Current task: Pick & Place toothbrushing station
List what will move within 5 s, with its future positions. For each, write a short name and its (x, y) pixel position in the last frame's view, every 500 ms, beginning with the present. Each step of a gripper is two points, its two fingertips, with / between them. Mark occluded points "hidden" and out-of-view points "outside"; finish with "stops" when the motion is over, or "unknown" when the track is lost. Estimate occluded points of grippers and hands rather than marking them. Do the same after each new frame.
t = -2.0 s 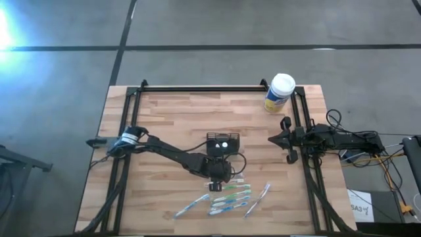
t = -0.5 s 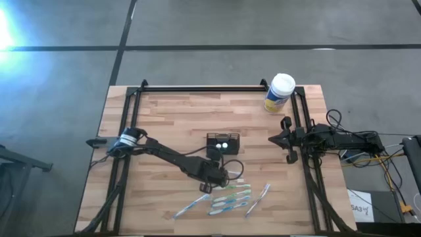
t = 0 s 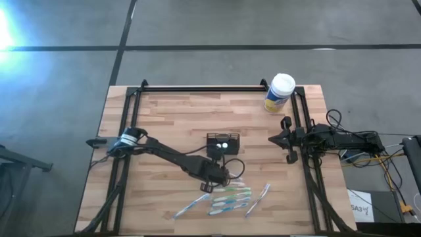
purple and white toothbrush: (224, 172) (234, 169) (217, 152) (218, 147) (220, 141) (222, 133) (223, 130) (223, 132) (238, 131) (242, 135) (239, 132)
robot's left gripper: (218, 171)/(217, 172) (222, 165)/(222, 166) (206, 152)/(206, 152) (197, 148)/(198, 149) (213, 144)/(213, 145) (219, 130)/(219, 131) (220, 130)/(220, 131) (220, 131)/(220, 132) (205, 125)/(206, 135) (186, 140)/(186, 141) (174, 138)/(174, 139)
robot's right gripper: (268, 140)/(268, 140) (268, 140)/(268, 140) (269, 139)/(269, 139) (274, 136)/(273, 134) (255, 135)/(253, 124) (228, 134)/(227, 123) (224, 131)/(224, 122) (224, 129)/(224, 128) (241, 126)/(241, 125) (242, 131)/(242, 131) (239, 128)/(239, 127)

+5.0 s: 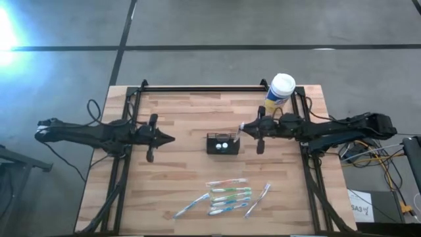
robot's left gripper: (174, 138)/(174, 139) (174, 137)/(173, 138) (174, 138)/(174, 138) (174, 138)/(174, 139) (175, 139)/(175, 140) (175, 140)/(175, 140) (175, 140)/(175, 140) (171, 133)/(171, 133) (186, 153)/(186, 153) (201, 182)/(203, 191) (197, 193)/(199, 204)
robot's right gripper: (239, 128)/(239, 127) (234, 131)/(234, 131) (240, 132)/(240, 132) (234, 134)/(234, 134) (232, 135)/(233, 132) (249, 136)/(249, 131) (265, 142)/(265, 142) stops

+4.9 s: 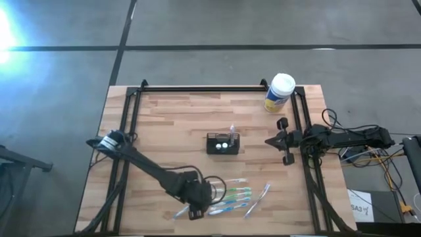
blue and white toothbrush: (191, 206) (191, 206) (192, 203) (194, 194) (186, 160) (174, 142) (163, 137) (164, 139) (164, 138) (175, 134) (207, 135)
robot's left gripper: (200, 193)/(201, 204) (196, 196)/(198, 206) (196, 197)/(198, 203) (201, 195)/(201, 195) (196, 160)/(196, 160) (171, 133)/(171, 133) (165, 136)/(165, 136) (165, 138)/(165, 138) (164, 138)/(164, 138) (179, 134)/(179, 134) (209, 131)/(209, 131)

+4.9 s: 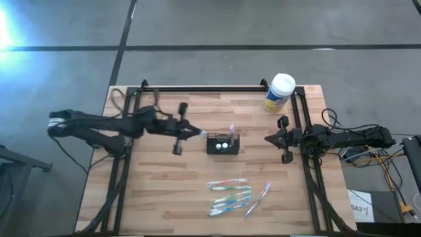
blue and white toothbrush: (206, 136) (213, 132) (214, 135) stops
robot's left gripper: (205, 131)/(205, 131) (213, 125)/(213, 125) (217, 129)/(217, 129) (214, 132)/(214, 132) (213, 131)/(213, 131) (212, 131)/(212, 131) (215, 134)/(215, 134) (215, 131)/(215, 136) (208, 123)/(207, 134) (179, 123)/(179, 123) (169, 135)/(169, 135)

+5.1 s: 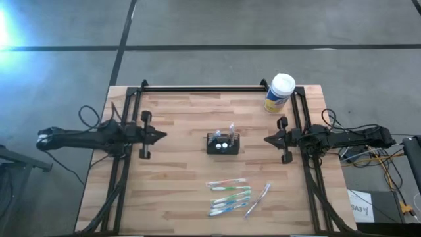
robot's left gripper: (167, 134)/(167, 134) (165, 136)/(165, 136) (167, 136)/(167, 137) (167, 139)/(167, 140) (168, 143)/(168, 144) (168, 144)/(168, 144) (167, 150)/(167, 150) stops
robot's right gripper: (264, 139)/(264, 139) (264, 139)/(264, 139) (264, 139)/(264, 139) (263, 136)/(263, 136) (268, 143)/(268, 143) (270, 179)/(270, 179) (264, 199)/(264, 199) (261, 198)/(261, 198) (260, 199)/(260, 199) (262, 200)/(262, 200) (272, 199)/(272, 199)

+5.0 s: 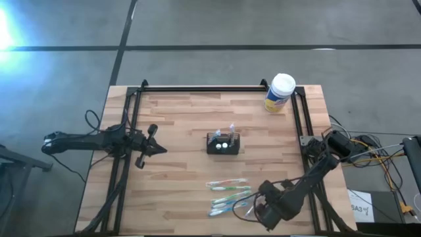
purple and white toothbrush: (258, 200) (258, 200) (255, 200) (254, 199) (254, 198) (253, 192) (252, 185) (249, 168) (244, 151) (242, 138) (239, 133)
robot's left gripper: (168, 152)/(168, 152) (168, 153)/(168, 153) (167, 157)/(166, 157) (167, 157)/(166, 157) (167, 157)/(167, 158) (167, 156)/(166, 157) (166, 155)/(166, 156) (167, 152)/(167, 152) (169, 145)/(169, 146) (169, 145)/(168, 146) (169, 141)/(169, 142)
robot's right gripper: (272, 199)/(272, 199) (261, 205)/(267, 203) (253, 196)/(262, 195) (256, 199)/(264, 199) (260, 200)/(268, 199) (258, 194)/(262, 190) (259, 187)/(259, 187) (244, 162)/(244, 162) (236, 143)/(236, 142) (246, 133)/(246, 132) (233, 130)/(233, 130)

